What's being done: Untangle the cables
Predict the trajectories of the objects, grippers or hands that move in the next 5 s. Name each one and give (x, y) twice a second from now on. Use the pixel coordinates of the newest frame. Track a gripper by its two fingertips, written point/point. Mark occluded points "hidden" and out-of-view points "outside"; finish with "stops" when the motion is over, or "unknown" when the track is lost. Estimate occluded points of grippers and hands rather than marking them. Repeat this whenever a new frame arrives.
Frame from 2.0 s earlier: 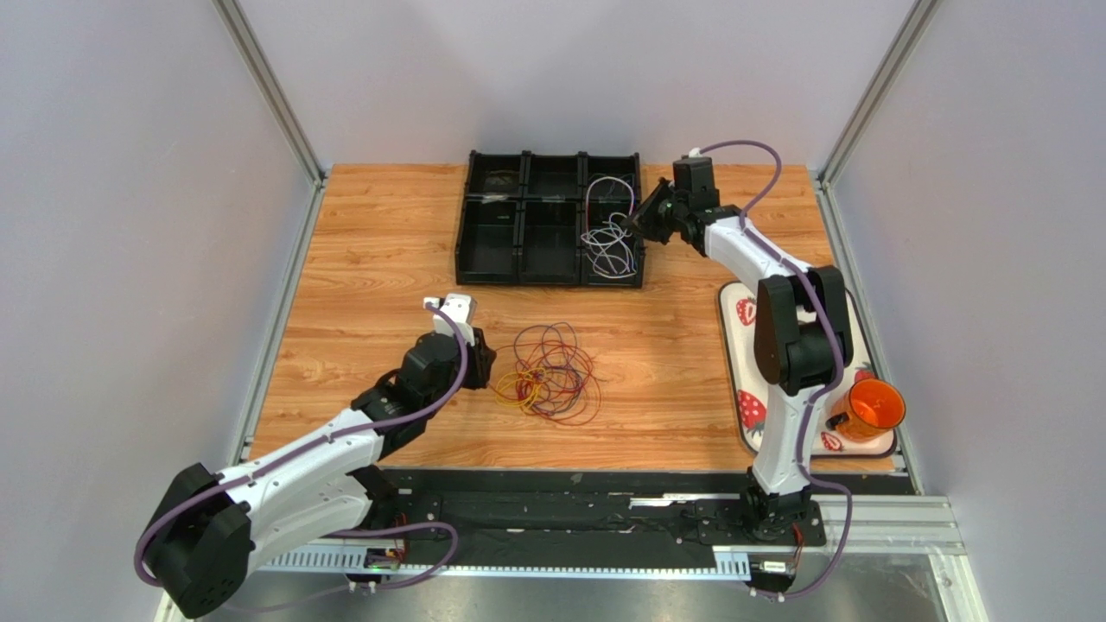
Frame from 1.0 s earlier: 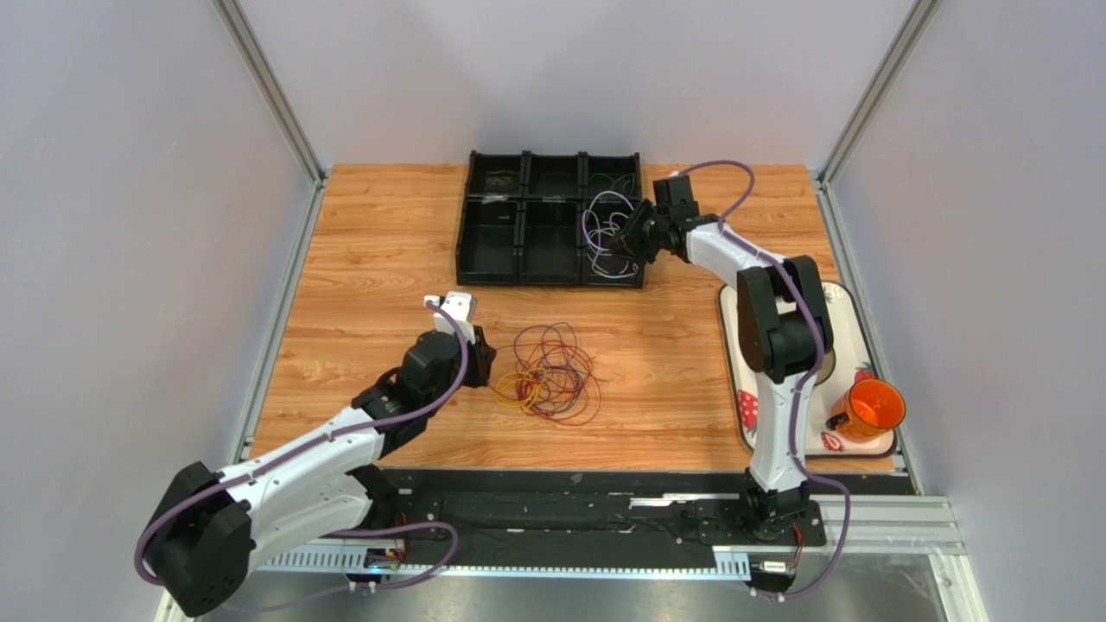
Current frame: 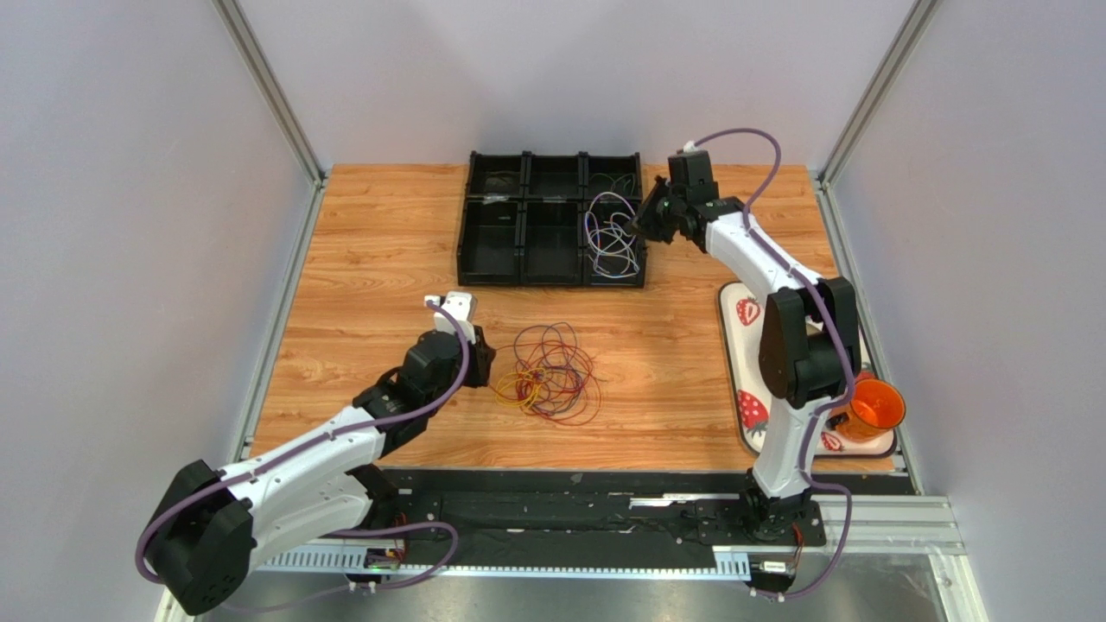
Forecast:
red cable: (551, 370) (551, 370) (551, 370) (551, 370) (551, 370) (551, 370) (551, 370) (551, 370) (551, 370) (554, 369) (551, 321)
robot's left gripper: (487, 350)/(494, 351) (488, 350)/(494, 351) (489, 348)/(495, 349) (489, 349)/(495, 350) (486, 350)/(498, 351) (478, 346)/(507, 351) (514, 342)/(541, 350) (545, 365)/(568, 373) (549, 374)/(573, 382) (562, 372)/(562, 372) (572, 277)/(572, 277)
robot's right gripper: (628, 227)/(628, 227) (624, 194)/(624, 194) (626, 197)/(626, 197) (632, 208)/(632, 208) (620, 222)/(625, 224) (607, 276)/(624, 280) (635, 342)/(656, 347) stops

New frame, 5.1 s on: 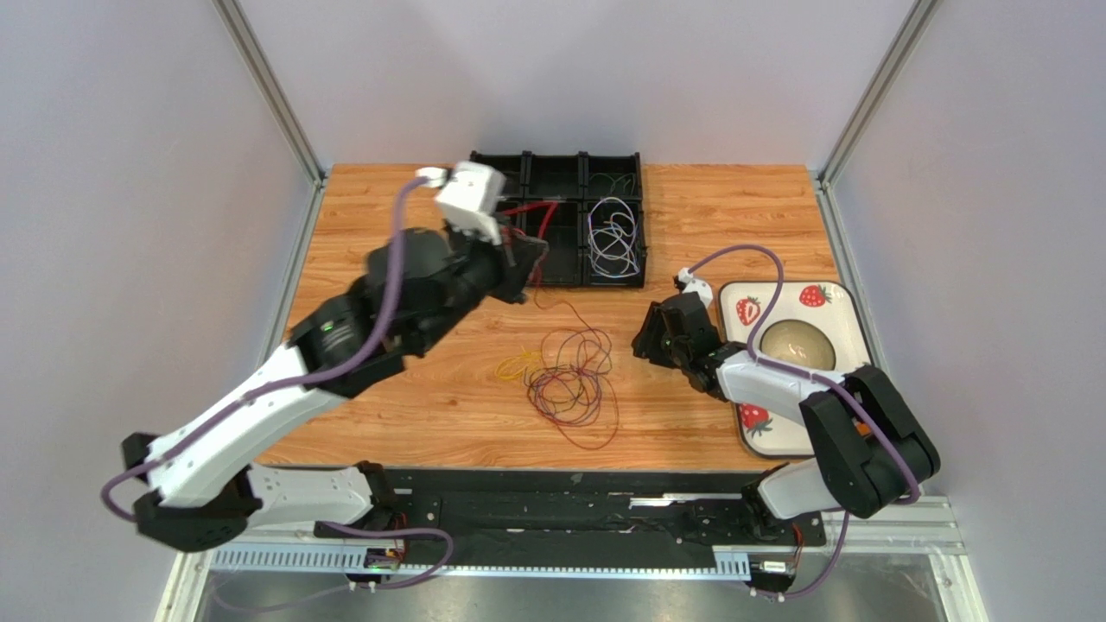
red cable: (548, 294) (546, 355) (542, 362) (539, 366) (539, 366) (539, 366) (540, 364) (542, 298) (517, 241) (478, 185) (492, 116)
yellow cable: (529, 368) (529, 365) (527, 363) (525, 363) (525, 363) (525, 363) (527, 367) (543, 353) (552, 354) stops
robot's left gripper: (547, 245)/(547, 245) (537, 329)/(537, 329) (523, 335)/(549, 343) (514, 311)/(537, 319) (526, 314)/(545, 323) (530, 322)/(536, 325) (533, 325)/(533, 325) (524, 229)/(524, 229) (491, 179)/(491, 179) (409, 51)/(409, 51) outside

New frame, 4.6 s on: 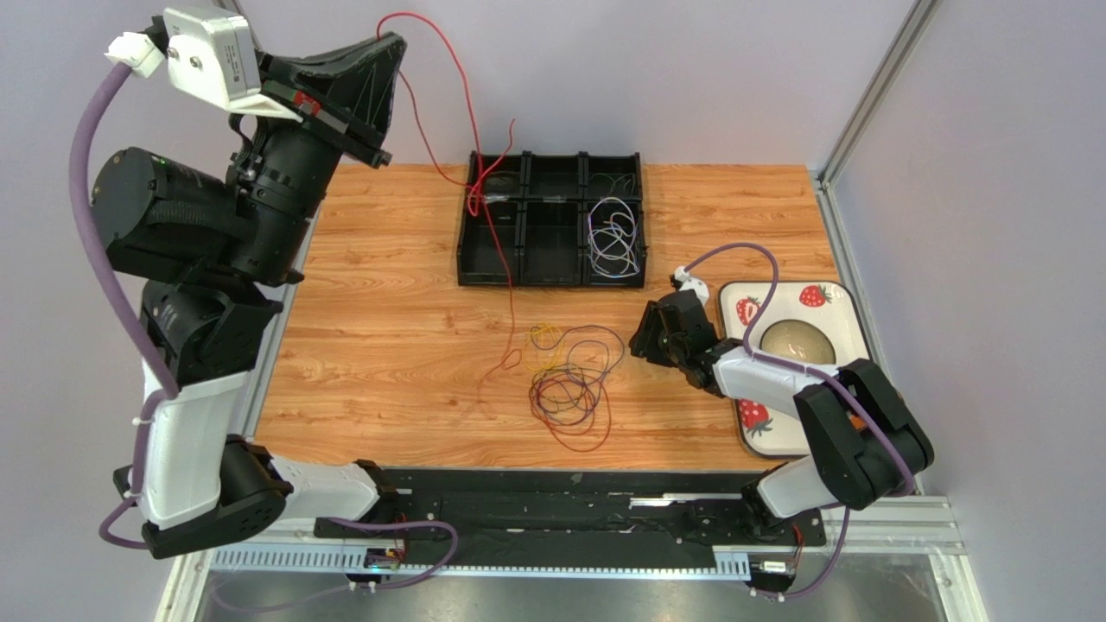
red cable: (472, 176) (496, 105) (506, 129) (483, 105) (487, 115) (504, 146) (490, 151) (464, 146) (479, 152) (484, 162) (483, 173)
robot's left gripper: (407, 36)/(407, 36) outside outside outside outside outside outside outside outside (445, 38)/(445, 38) (438, 71)/(438, 71)

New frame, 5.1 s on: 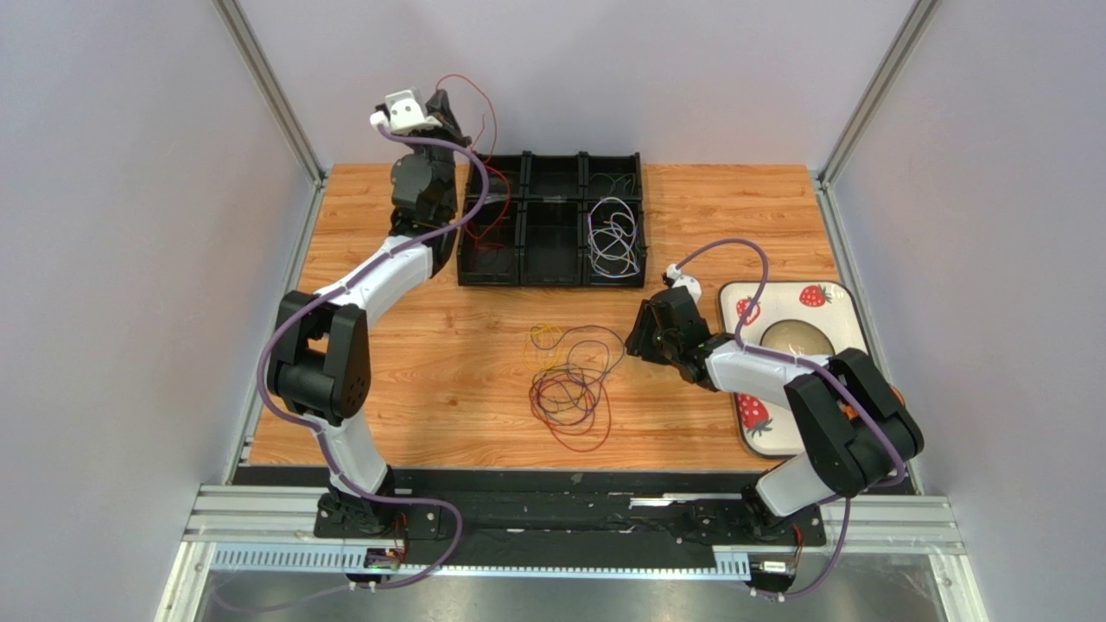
red cable: (484, 176) (487, 205) (492, 222) (498, 233) (500, 236) (501, 232) (504, 232) (502, 232) (499, 233) stops
robot's left gripper: (442, 91)/(442, 91) (440, 142)/(440, 142) (448, 162)/(448, 162) (459, 187)/(459, 187) (449, 175)/(449, 175) (442, 191)/(442, 191) (453, 188)/(453, 188) (450, 208)/(458, 209) (467, 218)/(478, 218) (495, 229)/(495, 229) (489, 244)/(489, 244)

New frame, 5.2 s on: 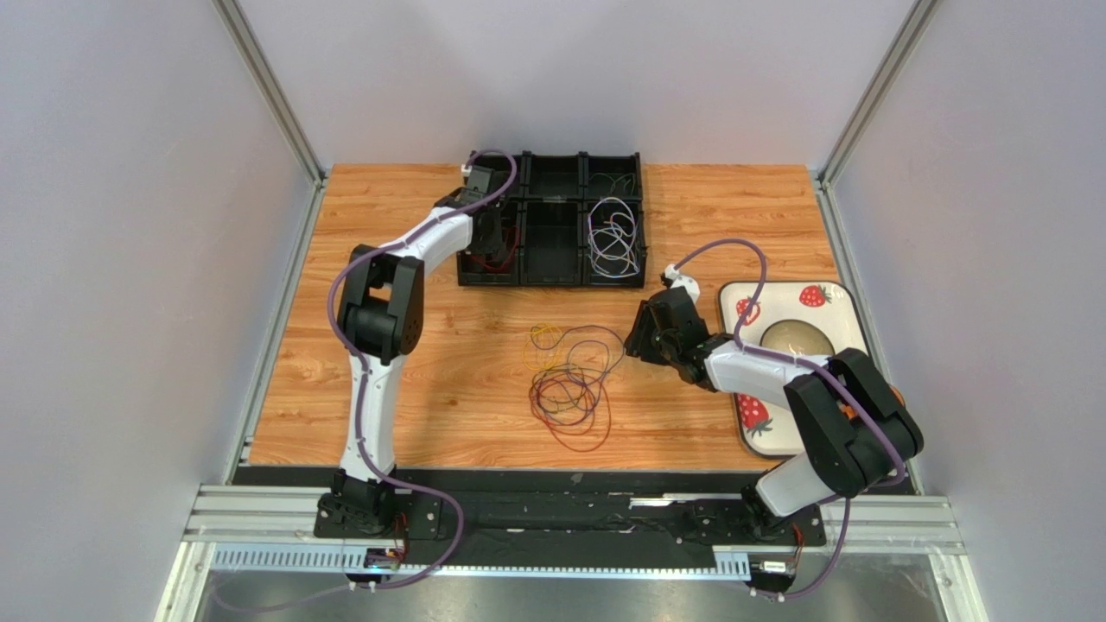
blue cable: (574, 375) (574, 375) (574, 375) (574, 375) (574, 375) (574, 375) (574, 375) (574, 375) (574, 377) (590, 317) (608, 331)
orange cable: (570, 403) (570, 403) (570, 403) (570, 403) (570, 403) (570, 403) (570, 403) (570, 403) (570, 403) (584, 356) (605, 355)
yellow cable: (553, 354) (553, 354) (553, 354) (553, 354) (553, 354) (553, 354) (553, 354) (553, 354) (553, 354) (572, 348) (596, 349)
robot's left gripper: (489, 252)/(489, 252) (491, 228)/(491, 228) (480, 236)/(505, 235) (505, 343)/(530, 347) (520, 365)/(541, 369) (533, 355)/(549, 357) (540, 357)/(542, 357) (542, 358)/(542, 358) (542, 358)/(542, 358) (542, 358)/(542, 358) (534, 360)/(559, 364)
robot's right gripper: (626, 343)/(642, 346) (625, 342)/(641, 346) (622, 345)/(639, 348) (621, 342)/(638, 344) (616, 348)/(644, 349) (609, 346)/(635, 345) (602, 352)/(635, 351) (600, 349)/(628, 349) (612, 354)/(615, 354) (612, 277)/(612, 277) (637, 286)/(641, 286)

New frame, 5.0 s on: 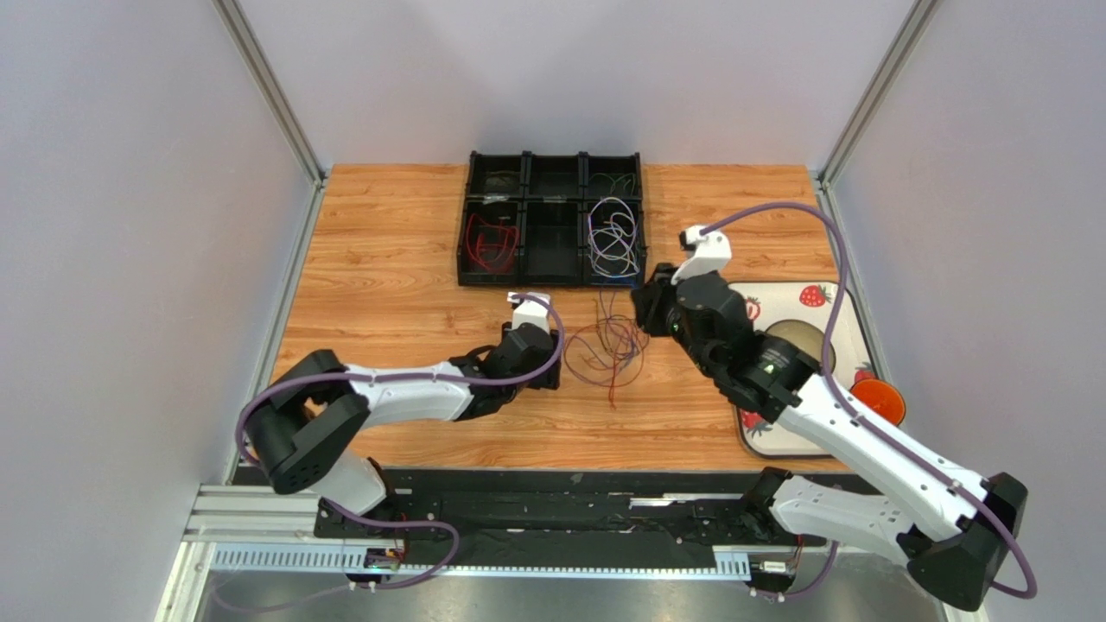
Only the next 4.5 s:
blue cable: (610, 333) (613, 357) (616, 359) (617, 360) (617, 363) (619, 366) (643, 325) (721, 262) (766, 257) (702, 198)
orange cable: (607, 356) (615, 373) (616, 373) (617, 373) (617, 374) (619, 375) (626, 366) (631, 359) stops
yellow cable: (598, 349) (610, 354) (613, 353) (616, 352) (617, 353) (618, 355) (622, 347) stops
robot's left gripper: (534, 360)/(560, 365) (538, 369)/(563, 375) (588, 341)/(611, 349) (589, 339)/(599, 342) (595, 340)/(595, 340) (595, 340)/(595, 340) (595, 340)/(595, 340) (595, 340)/(595, 340) (588, 337)/(602, 342) (549, 331)/(582, 342)
robot's right gripper: (632, 293)/(644, 293) (640, 340)/(687, 346) (642, 369)/(687, 377) (644, 377)/(688, 385) (645, 388)/(681, 396) (639, 367)/(665, 373) (658, 321)/(658, 321) (772, 186)/(772, 186) (814, 138)/(815, 138) (745, 64)/(745, 64)

